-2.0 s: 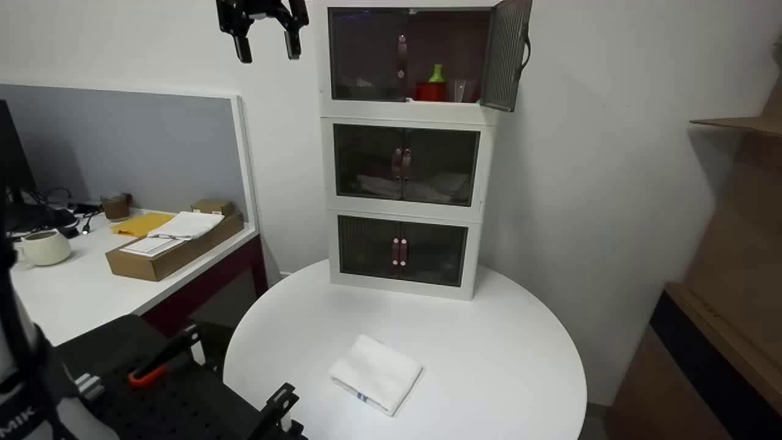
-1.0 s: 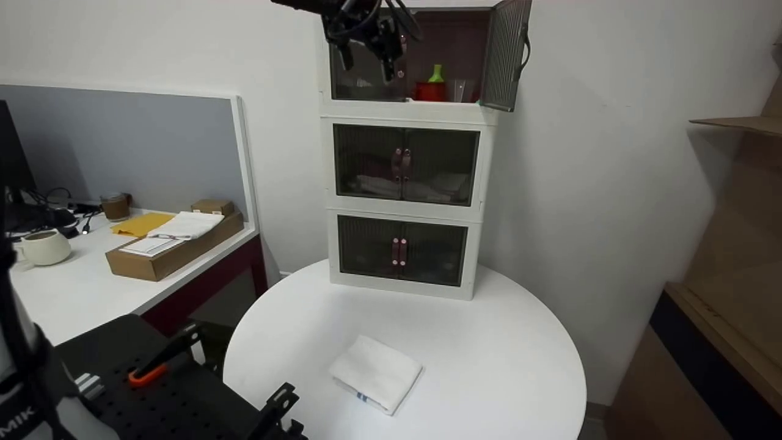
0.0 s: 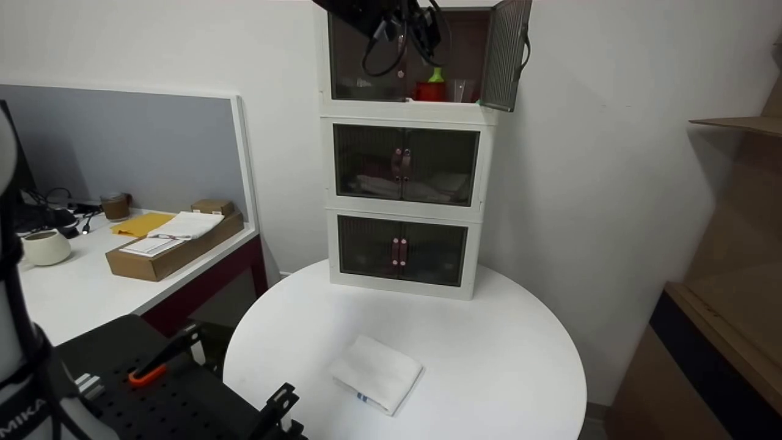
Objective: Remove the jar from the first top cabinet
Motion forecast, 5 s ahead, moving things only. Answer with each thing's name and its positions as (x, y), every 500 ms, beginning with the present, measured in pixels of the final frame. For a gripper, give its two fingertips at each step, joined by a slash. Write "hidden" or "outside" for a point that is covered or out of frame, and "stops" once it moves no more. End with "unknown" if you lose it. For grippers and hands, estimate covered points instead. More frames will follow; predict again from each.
gripper: (428, 59)/(395, 39) (436, 65)/(403, 46) (451, 53)/(418, 38) (462, 52)/(430, 38) (480, 76)/(451, 62) (481, 100)/(453, 88) (474, 94)/(446, 83) (472, 89)/(445, 78) (472, 90)/(454, 83) stops

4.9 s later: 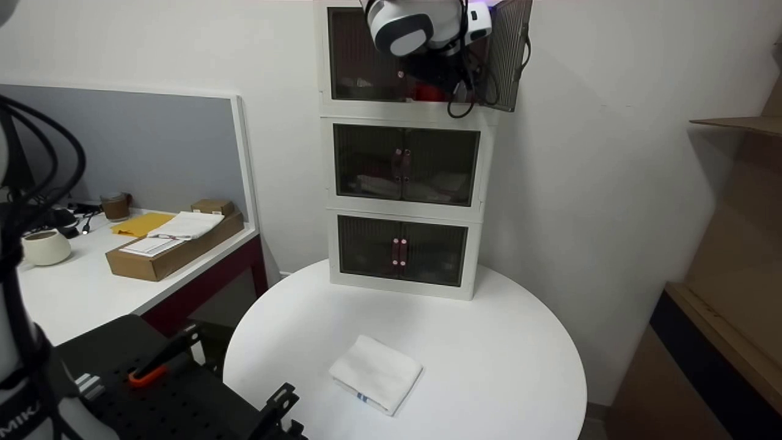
clear plastic measuring jug: (464, 90) (463, 90) (461, 87) (454, 74) (444, 77) (444, 123) (460, 171) (479, 229) (485, 276) (482, 314) (476, 348)
gripper: (470, 88)/(454, 81) (462, 86)/(461, 86) (458, 84)/(458, 84) (448, 68)/(447, 68) (440, 39)/(440, 39) (436, 87)/(435, 87) (438, 155)/(438, 155) (459, 223)/(458, 223) (470, 258)/(469, 258) (463, 303)/(463, 303) (460, 330)/(459, 330)

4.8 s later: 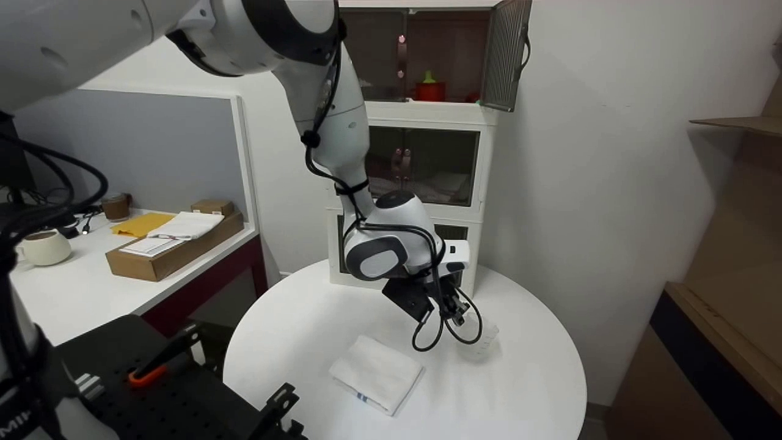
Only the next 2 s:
clear plastic measuring jug: (477, 340) (475, 361) (473, 382) (473, 389) (473, 389)
gripper: (460, 321)/(460, 321) (461, 328)/(460, 327) (458, 305)/(442, 296) (447, 228)/(420, 211) (392, 196)/(363, 175)

